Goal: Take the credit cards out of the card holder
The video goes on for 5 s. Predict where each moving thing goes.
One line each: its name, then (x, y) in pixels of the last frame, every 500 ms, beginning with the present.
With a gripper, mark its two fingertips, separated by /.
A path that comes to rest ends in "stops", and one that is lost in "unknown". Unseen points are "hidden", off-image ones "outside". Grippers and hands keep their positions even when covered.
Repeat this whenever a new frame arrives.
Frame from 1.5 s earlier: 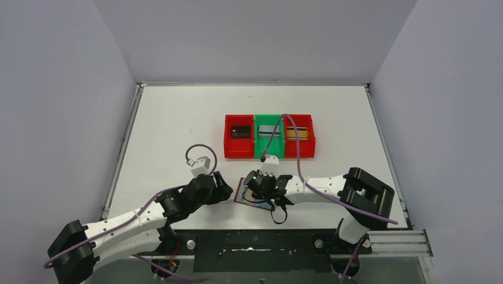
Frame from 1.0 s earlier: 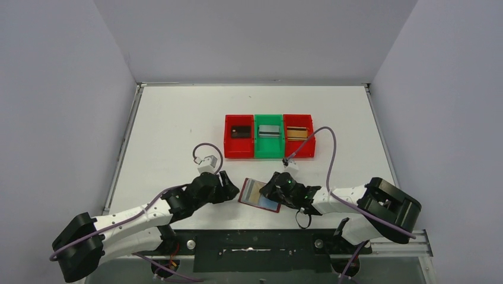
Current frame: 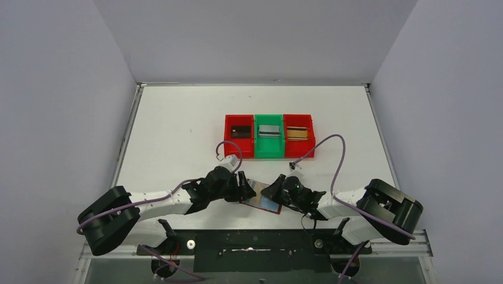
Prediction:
gold credit card: (255, 193) (255, 193) (255, 193) (257, 192) (263, 193) (269, 198) (269, 198) (268, 198) (266, 197) (261, 195) (259, 193)
robot's left gripper: (245, 194)/(255, 193) (245, 194)/(255, 194) (246, 194)/(256, 193) (250, 194)/(259, 194) (261, 193)/(270, 193) (268, 194)/(276, 195) (242, 186)/(251, 185) (239, 185)/(256, 184) (251, 186)/(265, 187) (252, 189)/(264, 190) (250, 190)/(260, 190)
robot's right gripper: (262, 191)/(264, 192) (262, 191)/(264, 192) (262, 191)/(264, 192) (262, 191)/(264, 192) (269, 183)/(276, 186) (285, 183)/(296, 191) (275, 190)/(282, 192) (272, 195)/(281, 197) (275, 197)/(280, 198) (270, 193)/(273, 194) (268, 191)/(270, 192)

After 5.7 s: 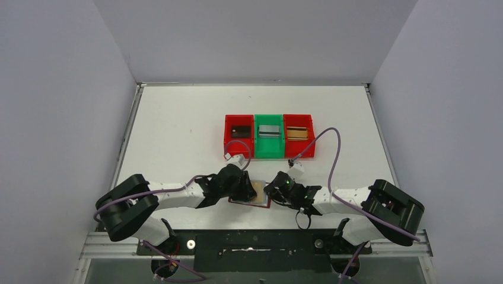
gold credit card: (257, 192) (257, 192) (256, 192) (255, 192) (255, 194) (255, 194) (254, 193) (253, 193) (249, 190) (241, 185) (239, 179)
robot's left gripper: (251, 194)/(256, 194) (250, 194)/(252, 194) (250, 193)/(251, 193) (247, 193)/(248, 193) (248, 194)/(249, 194) (248, 194)/(249, 194) (247, 194)/(250, 193) (249, 195)/(252, 194) (247, 193)/(247, 192) (237, 186)/(238, 186) (234, 179)/(235, 179)
robot's right gripper: (265, 190)/(267, 191) (265, 190)/(267, 190) (265, 190)/(267, 190) (265, 189)/(267, 190) (266, 190)/(270, 191) (262, 193)/(264, 194) (260, 193)/(263, 193) (260, 192)/(262, 193) (261, 192)/(263, 193) (267, 186)/(272, 187) (262, 179)/(275, 182)

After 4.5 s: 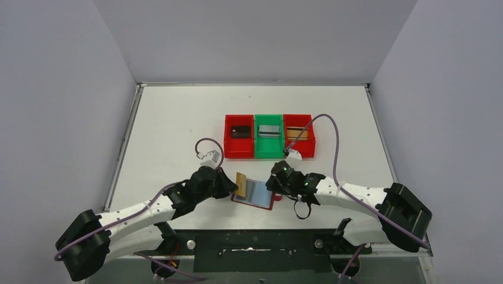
gold credit card: (240, 185) (239, 179) (242, 175) (245, 174) (246, 174) (248, 172) (250, 171) (270, 153) hidden hidden hidden
robot's left gripper: (237, 186)/(237, 186) (234, 179)/(235, 179) (238, 178)/(238, 178) (239, 176)/(240, 176) (240, 176)/(240, 176) (240, 175)/(241, 175) (240, 175)/(241, 175) (230, 180)/(238, 177) (218, 179)/(233, 176) (209, 172)/(228, 170) (203, 168)/(223, 168)
robot's right gripper: (267, 184)/(272, 185) (262, 180)/(275, 182) (253, 167)/(267, 169) (248, 173)/(254, 172) (251, 171)/(257, 171) (250, 171)/(252, 171) (252, 171)/(252, 171) (270, 154)/(271, 154) (295, 141)/(297, 140) (306, 137)/(307, 135) (300, 134)/(301, 132)

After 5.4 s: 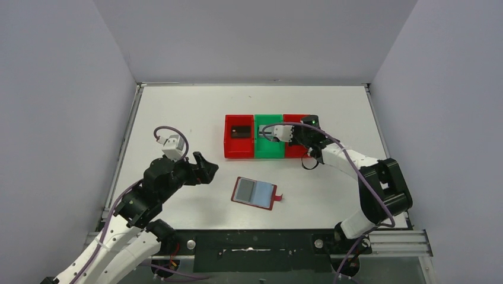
robot's left gripper: (197, 165)/(217, 165) (196, 167)/(217, 166) (197, 167)/(218, 167) (197, 167)/(218, 167) (199, 169)/(219, 169) (198, 169)/(218, 168) (192, 168)/(214, 166) (187, 167)/(209, 163) stops
robot's right gripper: (299, 131)/(299, 129) (297, 130)/(297, 128) (298, 130)/(298, 127) (297, 133)/(299, 127) (298, 126)/(304, 116) (283, 137)/(304, 132) (252, 178)/(272, 181) (242, 184)/(259, 186) (243, 189)/(256, 189) (244, 189)/(249, 189) (246, 190)/(248, 190)

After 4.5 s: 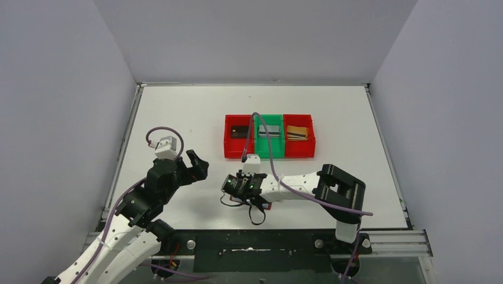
black credit card: hidden hidden (245, 190) (246, 190) (248, 190) (249, 190) (256, 190) stops
robot's left gripper: (185, 167)/(207, 163) (188, 168)/(209, 164) (206, 178)/(224, 176) (232, 187)/(244, 186) (241, 192)/(250, 191) (247, 193)/(254, 193) (256, 190)/(262, 190) (249, 183)/(257, 184) (242, 184)/(252, 183) (237, 181)/(248, 180) (242, 191)/(253, 190)
robot's right gripper: (244, 189)/(249, 189) (246, 190)/(248, 190) (247, 188)/(249, 188) (247, 188)/(249, 188) (249, 189)/(251, 189) (251, 183)/(260, 185) (266, 181)/(279, 186) (271, 183)/(283, 188) (265, 187)/(269, 187) stops

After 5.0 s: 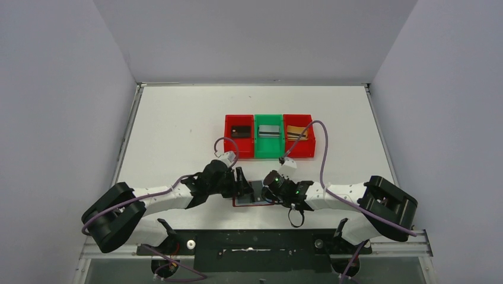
black credit card: (259, 191) (258, 191) (257, 191) (256, 191) (255, 191) (255, 191) (255, 191) (254, 191) (253, 191) (252, 191) (241, 181)
robot's left gripper: (243, 191)/(253, 190) (249, 191)/(255, 190) (250, 192)/(252, 191) (250, 192)/(251, 192) (249, 192)/(251, 191) (251, 194)/(254, 192) (252, 193)/(253, 193) (250, 193)/(251, 193) (250, 194)/(253, 192) (250, 193)/(251, 193) (239, 184)/(239, 183)

